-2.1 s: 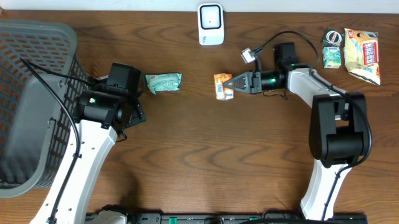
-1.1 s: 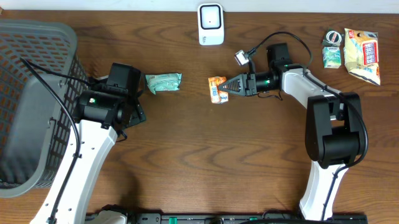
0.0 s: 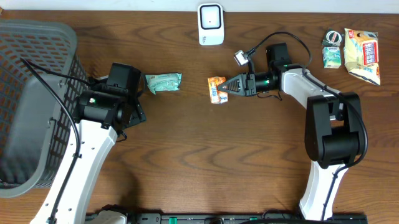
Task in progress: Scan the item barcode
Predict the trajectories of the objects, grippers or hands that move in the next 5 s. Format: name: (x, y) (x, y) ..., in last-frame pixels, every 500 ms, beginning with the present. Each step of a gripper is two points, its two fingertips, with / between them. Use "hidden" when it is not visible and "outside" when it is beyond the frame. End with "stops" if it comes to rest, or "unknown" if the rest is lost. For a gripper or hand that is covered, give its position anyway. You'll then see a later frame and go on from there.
small orange packet: (218, 90) (211, 82) (210, 74) (221, 69) (220, 70) (219, 70) (209, 75) (228, 63) (227, 20) hidden hidden
robot's right gripper: (218, 88)/(218, 88) (211, 86)/(211, 86) (210, 72)/(210, 72) (221, 67)/(221, 67) (221, 68)/(221, 68) (220, 68)/(220, 68) (205, 76)/(205, 76) (231, 56)/(231, 56) (232, 16)/(232, 16) outside (213, 8)/(213, 8)

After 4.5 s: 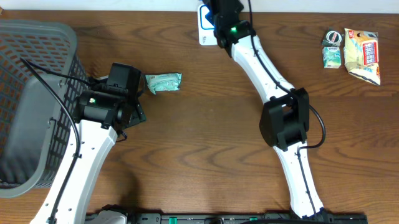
robot's right gripper: outside (213, 8)/(213, 8) (215, 9)/(215, 9) (232, 10)/(232, 10) (300, 19)/(300, 19) (350, 46)/(351, 45) (327, 50)/(359, 48) (275, 50)/(298, 52) (212, 58)/(231, 57) (172, 72)/(196, 74) (159, 82)/(183, 87)

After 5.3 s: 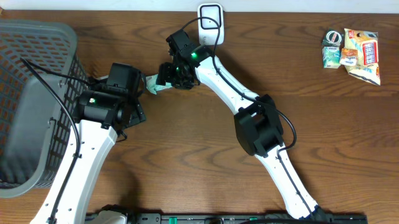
teal wipes pouch: (163, 82) (176, 82) (190, 81) (206, 79) (222, 77) (225, 80) (226, 84) (227, 87) (227, 88) hidden (224, 90)
robot's right gripper: (159, 82)/(174, 85) (174, 84)/(174, 84) (204, 85)/(204, 85) (221, 63)/(239, 62) (209, 60)/(216, 59) (218, 62)/(219, 62) (222, 81)/(222, 81) (217, 89)/(222, 87) (205, 79)/(211, 77) (222, 104)/(229, 103) (211, 80)/(234, 76)

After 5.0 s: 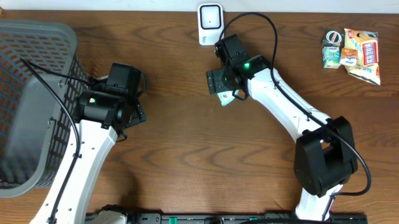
teal wipes pouch: (224, 90) (221, 89) (217, 91) (209, 93) (209, 87) (217, 79) (217, 79) (217, 79) (216, 79) (213, 77) (213, 65)
robot's right gripper: (211, 82)/(234, 78) (215, 78)/(236, 77) (216, 85)/(218, 85) (204, 89)/(204, 89) (212, 83)/(212, 83) (226, 52)/(226, 52) (227, 51)/(243, 58) (210, 75)/(226, 87) (212, 73)/(226, 83) (211, 79)/(211, 79) (213, 72)/(213, 72)

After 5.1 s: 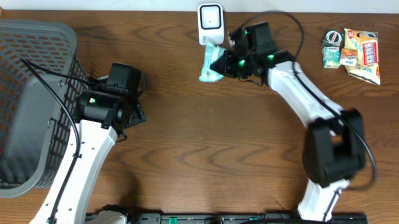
teal wipes pouch: (213, 62) (209, 61) (206, 53) (207, 59) (208, 62) (209, 63) (219, 69) (228, 75) (244, 88) (249, 102) (248, 110)
robot's right gripper: (212, 66)/(212, 66) (206, 65)/(206, 65) (204, 58)/(204, 58) (205, 61)/(205, 61) (206, 67)/(206, 67) (207, 67)/(207, 67) (207, 69)/(207, 69) (219, 78)/(219, 78) (249, 90)/(249, 90) (255, 103)/(259, 102) (243, 108)/(244, 107)

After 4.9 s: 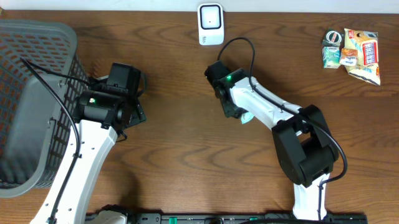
teal wipes pouch: (247, 110) (252, 110) (258, 110) (253, 112) (248, 114) (248, 114) (240, 92) (227, 57) (214, 20) (216, 15) (220, 14)
robot's right gripper: (242, 108)/(247, 106) (250, 108)/(250, 108) (263, 105)/(263, 105) (235, 121)/(250, 111) (232, 109)/(249, 100) (243, 115)/(258, 109) (245, 108)/(245, 108) (227, 52)/(228, 52) (211, 17)/(212, 17) (217, 17)/(218, 17) (220, 16)/(221, 16)

